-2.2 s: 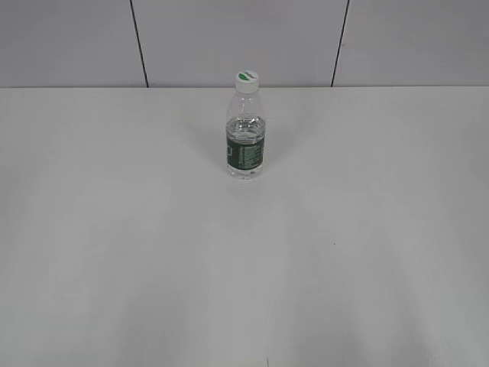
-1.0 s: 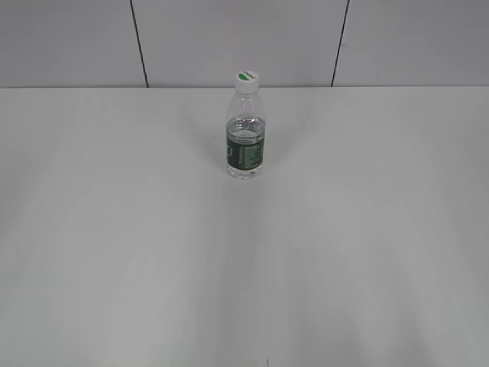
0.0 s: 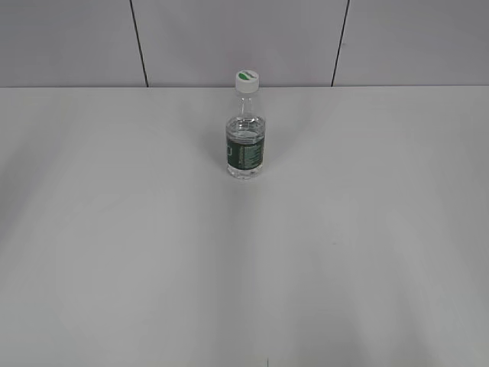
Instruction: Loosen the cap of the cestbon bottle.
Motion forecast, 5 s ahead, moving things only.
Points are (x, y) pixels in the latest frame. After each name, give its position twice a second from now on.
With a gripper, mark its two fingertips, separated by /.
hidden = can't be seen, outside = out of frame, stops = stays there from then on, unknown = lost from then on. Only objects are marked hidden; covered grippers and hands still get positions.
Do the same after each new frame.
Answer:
robot's left gripper: outside outside outside (73, 58)/(96, 67) (115, 109)/(130, 124) (156, 128)/(167, 146) (173, 134)/(186, 152) (192, 142)/(206, 159) (219, 134)/(233, 150) (219, 136)/(235, 152) (231, 134)/(247, 150)

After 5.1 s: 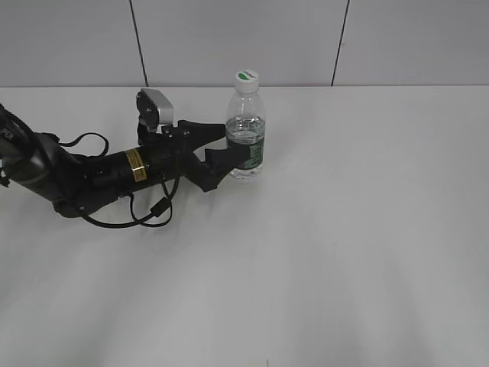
clear water bottle with green label: (245, 130) (248, 131) (251, 131) (251, 132) (251, 132) (251, 131) (251, 130) (248, 126) (241, 139) (248, 166) (259, 180)
robot's left gripper: (231, 133)/(247, 149) (247, 133)/(263, 149) (256, 133)/(272, 147) (262, 139)/(279, 153) (265, 137)/(281, 150) (265, 135)/(281, 149) (266, 136)/(278, 147) (260, 138)/(269, 152) (258, 138)/(265, 156) (273, 178)/(280, 199) (273, 186)/(283, 206)

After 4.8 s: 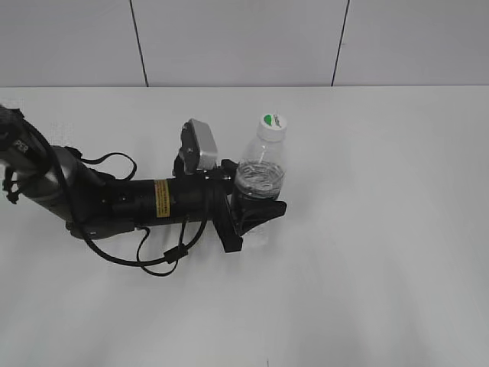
robot's right gripper: outside outside outside outside outside outside outside outside outside (440, 41)/(485, 40) (370, 68)/(413, 65)

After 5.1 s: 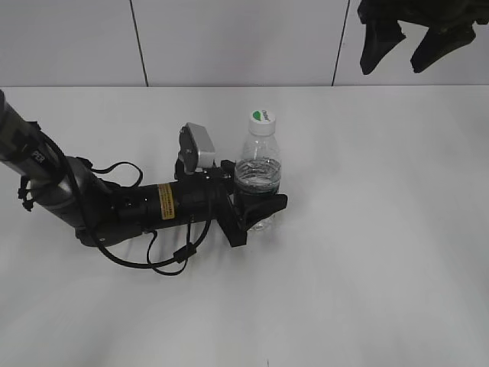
robot's right gripper: (367, 70)/(410, 67) (323, 75)/(366, 75) (252, 117)/(295, 113) (251, 117)/(294, 113) (245, 118)/(288, 115) (238, 132)/(281, 125) (240, 129)/(279, 124) (239, 133)/(276, 127) (248, 131)/(269, 127) (250, 134)/(267, 125) (252, 138)/(250, 120)

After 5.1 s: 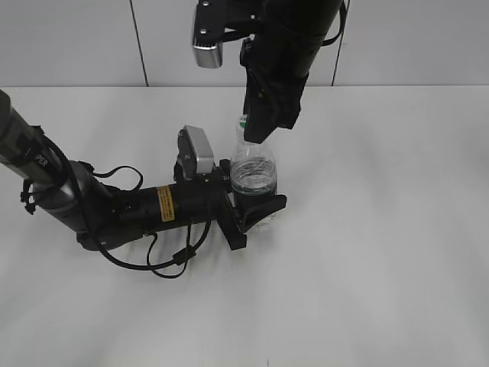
robot's right gripper: (253, 138)/(250, 120) (259, 137)/(247, 119) (256, 140)/(251, 118) (234, 137)/(261, 116) (246, 85)/(291, 77) (239, 94)/(284, 90) (240, 125)/(282, 120) (242, 133)/(282, 126) (248, 134)/(276, 129) (253, 135)/(272, 128) (262, 139)/(264, 122)

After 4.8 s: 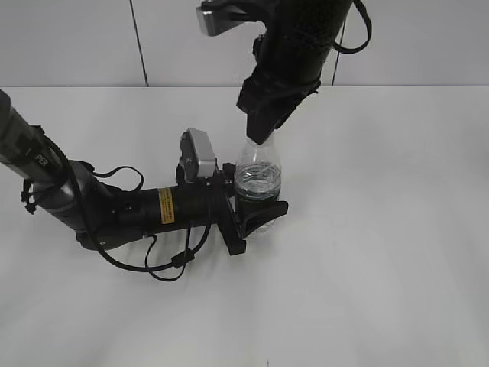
robot's right gripper: (257, 138)/(269, 125) (268, 139)/(260, 121) (272, 136)/(255, 120) (273, 134)/(253, 119) (267, 139)/(248, 118) (245, 131)/(243, 95) (251, 99)/(294, 90) (245, 119)/(289, 113) (244, 129)/(286, 122) (248, 129)/(283, 123) (250, 129)/(276, 124)

